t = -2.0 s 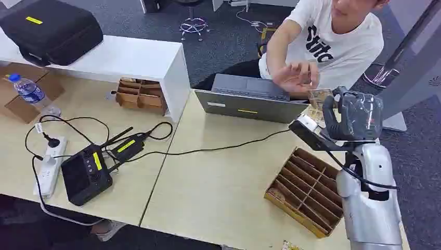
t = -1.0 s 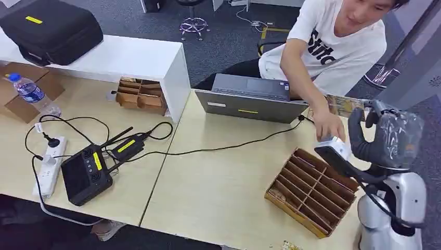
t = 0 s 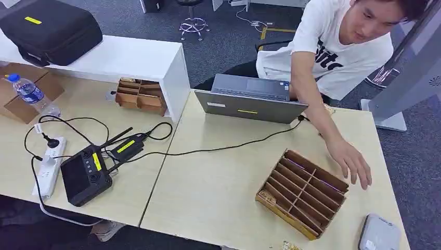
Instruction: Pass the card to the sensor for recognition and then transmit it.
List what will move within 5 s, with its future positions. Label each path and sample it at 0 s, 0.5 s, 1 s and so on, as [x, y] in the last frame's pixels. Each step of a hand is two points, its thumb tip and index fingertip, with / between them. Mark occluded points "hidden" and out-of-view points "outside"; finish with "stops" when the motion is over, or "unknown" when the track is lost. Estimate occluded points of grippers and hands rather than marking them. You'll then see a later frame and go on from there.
yellow printed card: hidden hidden hidden hidden hidden [376, 246] [365, 247] [362, 246] [364, 238] [374, 202] [384, 166]
robot hand: outside outside outside outside outside [393, 249]/[400, 246] [382, 249]/[387, 245] [379, 249]/[382, 244] [380, 241]/[383, 236] [390, 204]/[394, 199] [399, 167]/[404, 162]
person's hand: [345, 175]/[365, 188] [360, 216]/[375, 222] [353, 131]/[372, 137] [287, 52]/[289, 59] [275, 63]/[271, 69] [271, 65]/[266, 72] [271, 66]/[265, 73] [271, 66]/[265, 73] [275, 65]/[269, 72] [294, 61]/[290, 68] [314, 56]/[311, 65]

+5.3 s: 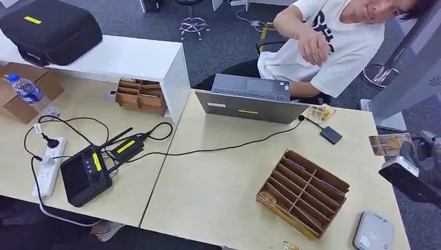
yellow printed card: [391, 144] [386, 144] hidden [289, 66] hidden [191, 101] stops
robot hand: [405, 144]/[411, 140] [400, 143]/[407, 139] [316, 74]/[318, 68] [305, 73]/[302, 67] [291, 81]/[296, 60] [297, 105]/[318, 61] [332, 170]/[364, 154] [363, 225]/[400, 244] [371, 229]/[408, 249] stops
person's hand: [325, 54]/[323, 63] [360, 110]/[350, 121] [313, 73]/[308, 80] [296, 66]/[290, 78] [243, 76]/[235, 83] [201, 89]/[193, 93] [214, 79]/[207, 80] [236, 69]/[229, 68] [244, 77]/[237, 77] [258, 80]/[251, 81] [263, 81]/[256, 83]

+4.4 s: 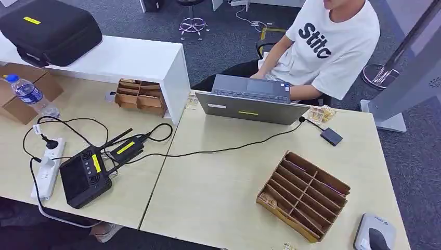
robot hand: [371, 229]/[408, 249] [371, 229]/[408, 249] [371, 229]/[408, 249] [371, 229]/[408, 249] [371, 229]/[408, 249] [354, 223]/[389, 227] [301, 203]/[329, 161] [296, 204]/[322, 163] [296, 204]/[322, 163] [310, 190]/[341, 151] [316, 191]/[347, 153]

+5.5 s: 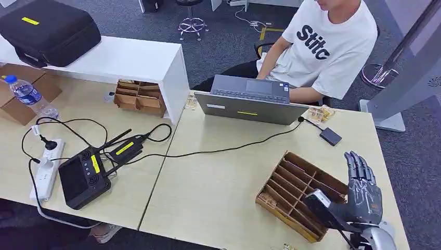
robot hand: [316, 191]/[346, 153] [316, 191]/[346, 153] [316, 191]/[346, 153] [316, 191]/[346, 153] [316, 191]/[346, 153] [316, 191]/[346, 153] [323, 194]/[356, 157] [328, 197]/[361, 160] stops

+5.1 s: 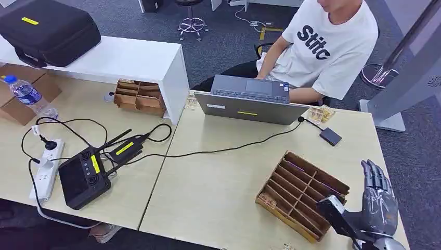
robot hand: [330, 198]/[363, 162] [330, 198]/[363, 162] [330, 198]/[363, 162] [337, 193]/[351, 175] [343, 190]/[347, 187] [345, 189]/[347, 189] [345, 189]/[347, 190] [343, 190]/[347, 190] [334, 197]/[345, 189] [331, 200]/[344, 186] [329, 199]/[343, 182]

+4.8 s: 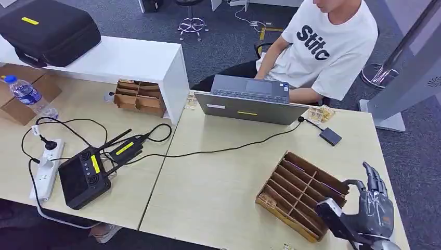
yellow printed card: [329, 188] [329, 188] [329, 188] [330, 188] [331, 186] [334, 187] [335, 173] [331, 142] [322, 106] [315, 101] [312, 99]
robot hand: [329, 200]/[343, 184] [329, 198]/[343, 179] [329, 195]/[344, 173] [330, 192]/[343, 172] [335, 186]/[338, 184] [337, 185]/[340, 183] [339, 170]/[342, 167] [334, 142]/[335, 136] [321, 111]/[321, 103] [313, 110]/[319, 97] [304, 115]/[320, 85]
person's hand: outside outside outside outside outside outside outside [291, 52]/[285, 60] [309, 81]/[302, 88] [314, 96]/[311, 103] [314, 95]/[311, 102]

